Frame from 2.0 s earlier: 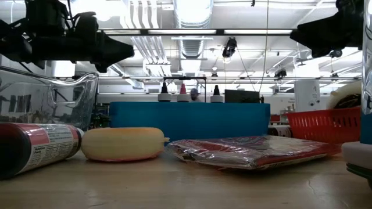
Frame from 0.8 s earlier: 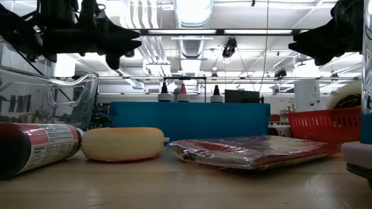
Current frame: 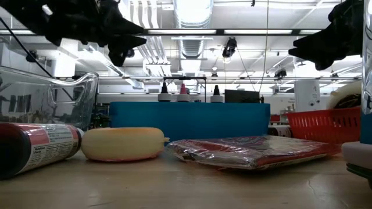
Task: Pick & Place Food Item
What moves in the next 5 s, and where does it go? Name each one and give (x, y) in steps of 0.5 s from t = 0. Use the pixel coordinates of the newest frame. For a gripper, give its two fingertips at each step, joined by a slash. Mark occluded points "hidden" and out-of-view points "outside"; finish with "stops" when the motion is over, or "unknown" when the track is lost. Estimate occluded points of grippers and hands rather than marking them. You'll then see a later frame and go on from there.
robot's left gripper: (146, 42)/(143, 32) (146, 42)/(142, 29) (157, 35)/(148, 19) (180, 43)/(170, 26) (187, 35)/(171, 8) (198, 68)/(184, 43) (183, 86)/(167, 73) (176, 84)/(165, 77) (153, 50)/(146, 44) (146, 50)/(141, 45) (146, 50)/(141, 45)
robot's right gripper: (293, 45)/(289, 52) (293, 46)/(289, 53) (293, 46)/(289, 53) (294, 51)/(289, 58) (296, 52)/(291, 59) (303, 42)/(293, 51) (296, 50)/(286, 60) (275, 49)/(264, 58) (268, 84)/(262, 88) (272, 106)/(265, 108) (281, 107)/(274, 110)

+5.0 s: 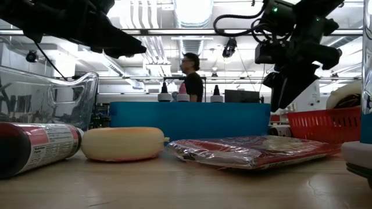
dark squeeze bottle with nozzle cap: (286, 132) (286, 132) (288, 133) (289, 133) (290, 132) (286, 129) (281, 122) (268, 106) (237, 67) (209, 46) (190, 27)
red plastic basket: (332, 127) (334, 127) (339, 127) (344, 127) (353, 127) stops
pale yellow banana: (350, 95) (351, 95) (355, 95) (358, 96) (367, 97) stops
robot's left gripper: (146, 50)/(141, 45) (146, 50)/(141, 45) (146, 50)/(141, 45) (146, 50)/(141, 45) (146, 50)/(141, 45) (147, 50)/(141, 45) (147, 48)/(142, 43) (147, 47)/(143, 41) (151, 37)/(149, 29) (167, 40)/(168, 35) (169, 24)/(169, 16)
robot's right gripper: (281, 108)/(274, 111) (282, 119)/(274, 121) (287, 127)/(277, 129) (295, 127)/(283, 129) (303, 141)/(290, 142) (282, 133)/(278, 133) (279, 132)/(276, 131) (264, 113)/(263, 111) (234, 72)/(233, 71) (203, 53)/(203, 52) (184, 26)/(184, 26)

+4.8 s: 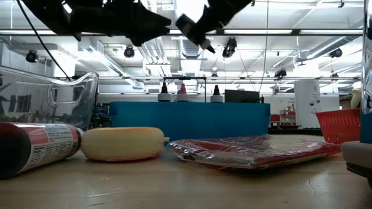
dark squeeze bottle with nozzle cap: (194, 33) (184, 20) (183, 25) (182, 31) (181, 36) (181, 36) (181, 36) (180, 35) (178, 32) hidden hidden
robot's left gripper: (170, 31)/(171, 23) (161, 22)/(162, 14) (171, 23)/(170, 15) (176, 25)/(175, 17) (178, 26)/(178, 19) (178, 24)/(178, 21) (178, 22)/(178, 20) (178, 21)/(178, 18) (176, 18)/(176, 15) (166, 11)/(165, 8) outside
robot's right gripper: (190, 36)/(191, 36) (180, 20)/(180, 21) (175, 35)/(176, 35) (175, 36)/(175, 36) (175, 35)/(175, 36) (174, 35)/(175, 36) (174, 34)/(175, 35) (174, 34)/(175, 36) (175, 36)/(176, 39) (181, 43)/(182, 47) (178, 24)/(179, 30)

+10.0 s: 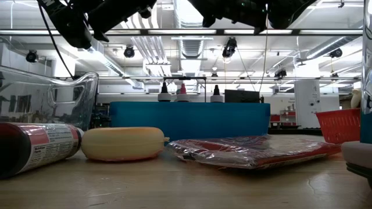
dark squeeze bottle with nozzle cap: hidden hidden hidden hidden hidden (171, 10) (190, 28) (215, 44) (234, 66) (243, 82) (243, 89)
robot's left gripper: outside outside outside outside outside (147, 5)/outside (134, 20)/(129, 7) (134, 28)/(129, 17) (134, 30)/(130, 19) stops
robot's right gripper: outside outside outside outside outside (185, 5)/(183, 10) (205, 19)/(203, 23) (227, 30)/(224, 35) (247, 49)/(244, 53) (253, 64)/(249, 69) (252, 72)/(248, 76)

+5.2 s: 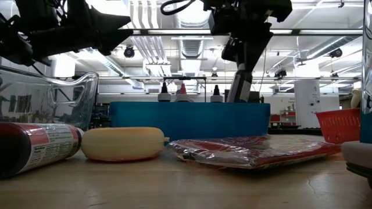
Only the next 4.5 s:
dark squeeze bottle with nozzle cap: (240, 89) (237, 91) (235, 96) (236, 112) (231, 111) (225, 109) (224, 113) stops
robot's left gripper: (134, 31)/(131, 20) (134, 31)/(131, 20) (134, 32)/(132, 20) (133, 31)/(131, 20) (133, 32)/(132, 21) (133, 33)/(132, 22) (133, 33)/(132, 22) (135, 42)/(133, 32) (129, 45)/(126, 37) (117, 34)/(107, 24)
robot's right gripper: (250, 71)/(245, 75) (248, 70)/(243, 74) (247, 81)/(243, 84) (246, 92)/(240, 94) (246, 102)/(241, 103) (236, 89)/(229, 92) (235, 89)/(227, 91) (211, 40)/(207, 45) outside (255, 8)/(248, 15)

